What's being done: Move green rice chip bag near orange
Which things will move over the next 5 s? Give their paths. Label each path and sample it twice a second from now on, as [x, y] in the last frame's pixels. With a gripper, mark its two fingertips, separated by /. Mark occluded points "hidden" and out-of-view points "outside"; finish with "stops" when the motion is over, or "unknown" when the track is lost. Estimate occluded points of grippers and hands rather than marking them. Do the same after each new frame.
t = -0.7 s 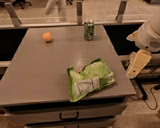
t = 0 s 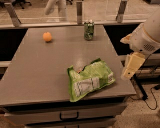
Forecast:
green rice chip bag: [90, 79] [89, 80] [88, 82] [87, 83] [84, 84] [83, 79] [81, 75] [80, 70] [80, 65] [80, 56] [80, 47]
robot gripper with yellow fingers: [124, 78]/[121, 41] [113, 81]/[109, 48] [103, 84]/[97, 56] [95, 86]/[89, 61] [92, 85]/[87, 63] [90, 79]/[86, 61] [87, 74]/[85, 59] [85, 69]/[85, 57] [84, 64]/[84, 52] [82, 55]/[84, 46] [82, 47]/[84, 39]

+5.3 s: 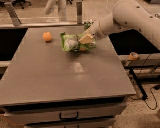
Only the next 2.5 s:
green rice chip bag: [78, 43] [73, 40] [71, 40] [68, 44] [66, 46] [66, 46]
robot gripper with yellow fingers: [79, 41]/[82, 34] [74, 40]/[78, 33] [72, 40]/[76, 34] [70, 43]/[74, 37] [70, 46]/[76, 38] [73, 45]/[80, 36]

